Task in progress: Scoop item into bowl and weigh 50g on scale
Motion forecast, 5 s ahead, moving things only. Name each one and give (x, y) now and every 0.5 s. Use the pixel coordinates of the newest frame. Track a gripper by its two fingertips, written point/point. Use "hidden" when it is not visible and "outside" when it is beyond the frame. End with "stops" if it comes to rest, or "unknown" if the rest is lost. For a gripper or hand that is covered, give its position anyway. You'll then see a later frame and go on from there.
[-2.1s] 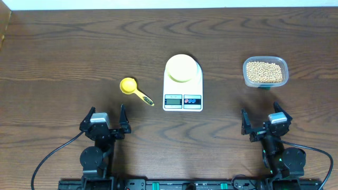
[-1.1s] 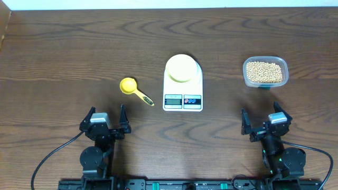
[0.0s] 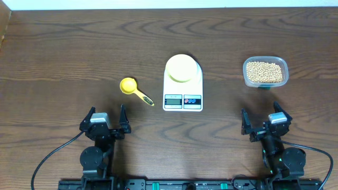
robot's left gripper: (96, 108)/(123, 107) (96, 108)/(123, 107) (96, 108)/(123, 107) (96, 108)/(123, 107) (96, 108)/(123, 107) (96, 108)/(123, 107) (96, 108)/(123, 107) (96, 108)/(123, 107) (97, 111)/(123, 108) (99, 115)/(125, 112) (102, 117)/(127, 113)

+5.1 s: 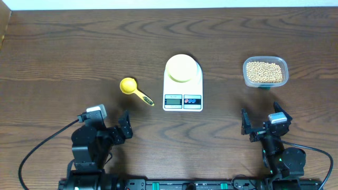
robot's left gripper: (102, 118)/(127, 113) (98, 117)/(125, 112) (106, 118)/(132, 115) (124, 121)/(145, 119) (114, 124)/(134, 112) (113, 125)/(131, 111) (113, 126)/(132, 112) (108, 133)/(124, 118) (107, 126)/(120, 111) (107, 103)/(119, 88) (115, 96)/(126, 83)

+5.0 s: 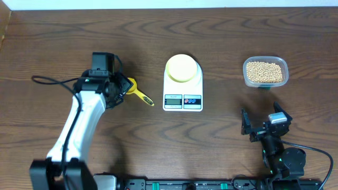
yellow measuring scoop: (135, 90) (135, 90) (136, 90) (132, 97) (125, 95) (124, 98) (126, 104) (127, 110) (128, 113) stops
robot's left gripper: (115, 96)/(126, 83) (120, 95)/(130, 84) (126, 90)/(126, 90) (127, 94)/(127, 93) (113, 97)/(114, 96) (111, 110)/(111, 109) (115, 111)/(115, 110) (116, 114)/(117, 113) (117, 118)/(117, 117) stops
robot's right gripper: (243, 109)/(272, 103) (243, 109)/(272, 103) (243, 109)/(272, 103) (243, 109)/(272, 103) (243, 109)/(272, 103) (243, 109)/(272, 103) (243, 109)/(272, 103) (243, 109)/(272, 103) (241, 110)/(269, 103) (235, 112)/(247, 110) (233, 114)/(249, 114)

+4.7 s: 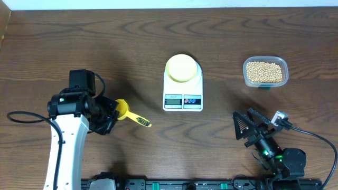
yellow measuring scoop: (128, 113) (128, 113) (128, 113) (128, 112) (131, 112) (137, 112) (140, 112) (140, 112) (143, 113) (147, 113) (148, 113)
robot's left gripper: (117, 118)/(117, 117) (117, 118)/(117, 117) (117, 118)/(117, 117) (117, 118)/(117, 117) (119, 118)/(119, 117) (128, 116)/(128, 115) (130, 116)/(130, 115) (130, 116)/(130, 116) (131, 117)/(132, 116) (138, 118)/(138, 117) (138, 118)/(138, 117)
robot's right gripper: (234, 113)/(248, 110) (234, 110)/(251, 113) (218, 110)/(230, 115) (207, 114)/(218, 117) (189, 117)/(201, 119) (167, 118)/(178, 121) (152, 119)/(160, 120) (151, 115)/(157, 117) (151, 115)/(157, 117) (151, 116)/(155, 118) (152, 117)/(154, 118)

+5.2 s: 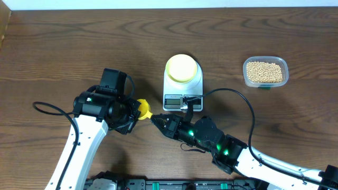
yellow measuring scoop: (148, 113) (148, 114) (149, 115) (151, 117) (164, 124) (198, 123) (227, 117) (236, 113) (242, 111) stops
robot's left gripper: (138, 118)/(138, 117) (138, 118)/(138, 117) (138, 118)/(138, 117) (135, 124)/(141, 111) (133, 128)/(143, 108) (130, 129)/(141, 108) (136, 118)/(136, 117) (168, 103)/(169, 103) (185, 104)/(185, 104) (186, 102)/(187, 102) (186, 99)/(187, 98)
robot's right gripper: (152, 118)/(154, 118) (152, 118)/(153, 118) (153, 118)/(153, 118) (155, 120)/(155, 120) (165, 129)/(165, 129) (203, 128)/(203, 128) (233, 126)/(233, 126) (241, 122)/(241, 122) (244, 121)/(244, 121) stops

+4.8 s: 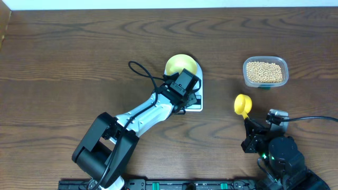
yellow measuring scoop: (245, 110) (245, 110) (245, 110) (244, 109) (245, 90) (258, 75) (261, 75) (271, 69) stops
robot's left gripper: (186, 99)/(187, 98) (187, 99)/(187, 99) (187, 99)/(188, 99) (168, 94)/(169, 93) (89, 79)/(91, 76) (74, 73)/(74, 72) (85, 62)/(86, 62) (146, 79)/(147, 79) (181, 94)/(182, 94) (188, 99)/(189, 99) (188, 102)/(188, 102)
robot's right gripper: (246, 120)/(246, 120) (246, 120)/(246, 120) (246, 120)/(246, 120) (246, 118)/(246, 118) (244, 97)/(244, 97) (256, 81)/(256, 81) (261, 81)/(261, 81) (271, 74)/(271, 74) stops

